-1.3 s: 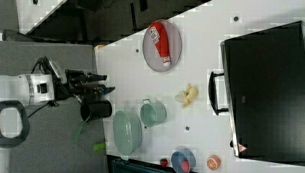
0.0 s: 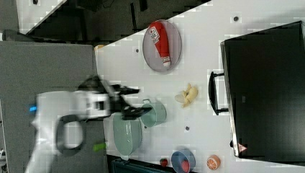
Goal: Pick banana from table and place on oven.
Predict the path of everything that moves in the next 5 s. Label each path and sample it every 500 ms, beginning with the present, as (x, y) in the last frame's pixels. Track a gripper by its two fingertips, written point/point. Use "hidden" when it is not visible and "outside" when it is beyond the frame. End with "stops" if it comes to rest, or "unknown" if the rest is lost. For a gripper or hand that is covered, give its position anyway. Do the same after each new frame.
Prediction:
peeled yellow plush banana: (188, 96) (188, 96) (187, 96) (182, 94) (176, 92) (148, 92) (121, 94) (161, 100) (235, 109) (256, 106) (254, 102)
black two-finger robot gripper: (140, 90)/(152, 108) (162, 94)/(174, 109) (183, 97)/(194, 110) (178, 96)/(187, 106) (173, 95)/(181, 101) (145, 96)/(153, 102) (118, 98)/(127, 106) (157, 104)/(168, 113) (230, 115)/(241, 124) (243, 101)/(260, 116) (209, 90)/(229, 109)

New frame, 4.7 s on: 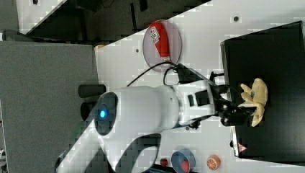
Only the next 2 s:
black two-finger robot gripper: (236, 90)/(256, 108) (185, 90)/(205, 110) (132, 90)/(149, 111) (94, 90)/(110, 112) (96, 90)/(115, 111)

